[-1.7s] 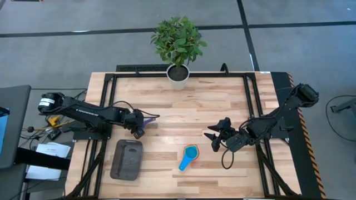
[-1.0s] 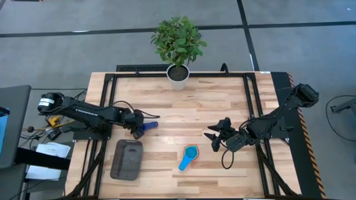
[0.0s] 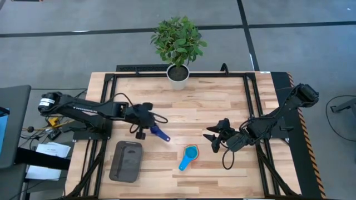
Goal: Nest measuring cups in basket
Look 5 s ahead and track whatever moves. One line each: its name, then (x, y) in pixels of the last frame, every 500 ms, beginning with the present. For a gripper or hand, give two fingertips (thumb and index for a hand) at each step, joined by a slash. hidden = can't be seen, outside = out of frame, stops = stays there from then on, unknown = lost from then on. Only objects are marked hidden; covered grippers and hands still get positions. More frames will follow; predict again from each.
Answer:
dark blue measuring cup: (159, 133) (175, 142) (182, 156) (184, 159) (186, 158) (188, 158) stops
robot's left gripper: (156, 124)/(156, 124) (178, 132)/(178, 132) (189, 149)/(189, 149) (194, 150)/(194, 150) (194, 150)/(194, 150) (196, 151)/(193, 152) (197, 151)/(195, 152) (183, 154)/(183, 154) (178, 155)/(178, 159) (177, 152)/(179, 161) (177, 150)/(179, 159)
robot's right gripper: (203, 135)/(207, 129) (203, 134)/(207, 129) (205, 135)/(209, 129) (205, 135)/(209, 129) (205, 134)/(209, 129) (205, 134)/(209, 129) (205, 134)/(209, 129) (200, 139)/(204, 133) stops

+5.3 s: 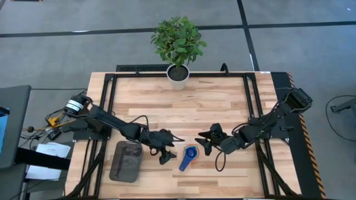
robot's left gripper: (176, 147)/(177, 157) (162, 144)/(163, 156) (155, 148)/(151, 160) (154, 135)/(152, 147) (162, 143)/(158, 155) (164, 146)/(159, 156) (167, 152)/(161, 163) (167, 152)/(161, 163) (167, 152)/(161, 163) (171, 157)/(165, 168) (178, 161)/(172, 172)
robot's right gripper: (195, 139)/(198, 134) (197, 145)/(200, 140) (185, 166)/(188, 163) (182, 177)/(186, 176) (183, 167)/(189, 168) (178, 165)/(185, 165) (178, 162)/(184, 162) (177, 157)/(183, 158) (179, 157)/(183, 158) (183, 165)/(186, 165) (186, 169)/(190, 169)

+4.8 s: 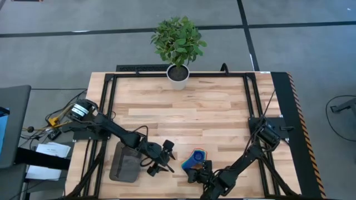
dark blue measuring cup: (194, 159) (195, 159) (195, 159) (195, 159) (194, 159) (194, 158) (194, 158) (193, 158) (190, 156) (186, 154) (185, 153)
stack of colorful measuring cups: (195, 158) (196, 158) (196, 158) (196, 158) (195, 157) (195, 156) (195, 156) (195, 156) (191, 154) (186, 152) (184, 151)
human hand: outside outside (337, 74)/(332, 75) (301, 16)/(297, 17) (263, 37)/(263, 41) outside outside outside outside outside outside
robot's left gripper: (176, 160)/(169, 171) (180, 160)/(174, 171) (181, 158)/(176, 169) (182, 163)/(177, 173) (183, 166)/(177, 177) (184, 166)/(178, 177) (184, 164)/(179, 175) (184, 166)/(178, 177) (185, 166)/(178, 177) (185, 167)/(178, 177) (181, 160)/(176, 171)
robot's right gripper: (184, 169)/(188, 169) (190, 173)/(194, 172) (197, 166)/(201, 165) (196, 165)/(199, 165) (191, 166)/(195, 165) (193, 170)/(196, 169) (192, 168)/(196, 167) (191, 167)/(195, 166) (190, 165)/(194, 164) (192, 167)/(195, 165) (196, 164)/(204, 159)

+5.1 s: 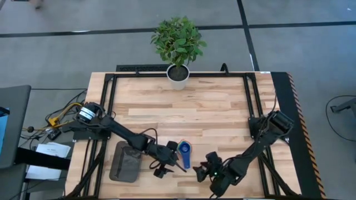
robot's left gripper: (180, 161)/(175, 172) (175, 158)/(171, 170) (175, 157)/(171, 169) (175, 158)/(172, 169) (173, 152)/(171, 164) (166, 153)/(166, 165) (168, 150)/(168, 162) (168, 148)/(169, 161) (171, 141)/(172, 153) (171, 145)/(171, 157) (173, 138)/(173, 150)
robot's right gripper: (193, 166)/(201, 162) (188, 162)/(192, 157) (184, 163)/(187, 158) (185, 163)/(190, 160) (187, 166)/(191, 161) (187, 167)/(191, 162) (188, 164)/(193, 159) (186, 164)/(189, 158) stops

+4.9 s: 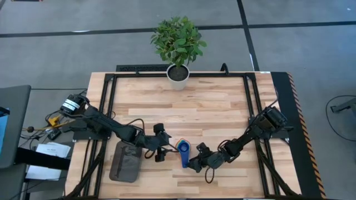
dark blue measuring cup: (184, 153) (184, 153) (184, 153) (184, 153) (184, 153) (185, 154) (184, 154) (177, 153) (166, 148) (156, 139) (144, 135)
stack of colorful measuring cups: (184, 151) (184, 151) (184, 151) (184, 151) (184, 151) (184, 151) (184, 151) (178, 151) (167, 145) (157, 136) (145, 132)
robot's left gripper: (173, 138)/(173, 150) (174, 140)/(174, 151) (176, 138)/(176, 150) (175, 145)/(175, 157) (178, 147)/(180, 159) (178, 147)/(180, 158) (178, 147)/(180, 158) (168, 132)/(170, 144) (143, 112)/(146, 124) (141, 113)/(143, 126) (135, 105)/(137, 118)
robot's right gripper: (184, 164)/(189, 161) (182, 163)/(186, 160) (182, 163)/(186, 160) (182, 163)/(187, 160) (180, 168)/(184, 166) (181, 167)/(184, 165) (182, 166)/(183, 166) (179, 166)/(180, 165) (159, 161)/(160, 159) (151, 154)/(152, 152) (145, 147)/(146, 145)

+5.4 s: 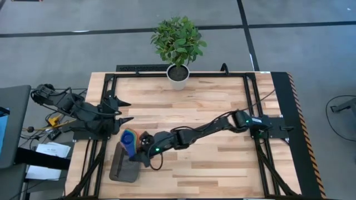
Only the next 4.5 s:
dark blue measuring cup: (129, 144) (126, 153) (130, 166) (130, 160) (131, 165) (132, 162) (132, 157) (134, 158) stops
stack of colorful measuring cups: (131, 141) (128, 151) (131, 163) (132, 157) (133, 162) (133, 159) (134, 155) (135, 156) stops
robot's right gripper: (129, 159)/(130, 157) (129, 169)/(129, 167) (135, 180)/(135, 179) (134, 176)/(135, 175) (137, 177)/(137, 176) (137, 175)/(138, 173) (137, 170)/(138, 168) (140, 171)/(141, 170) stops

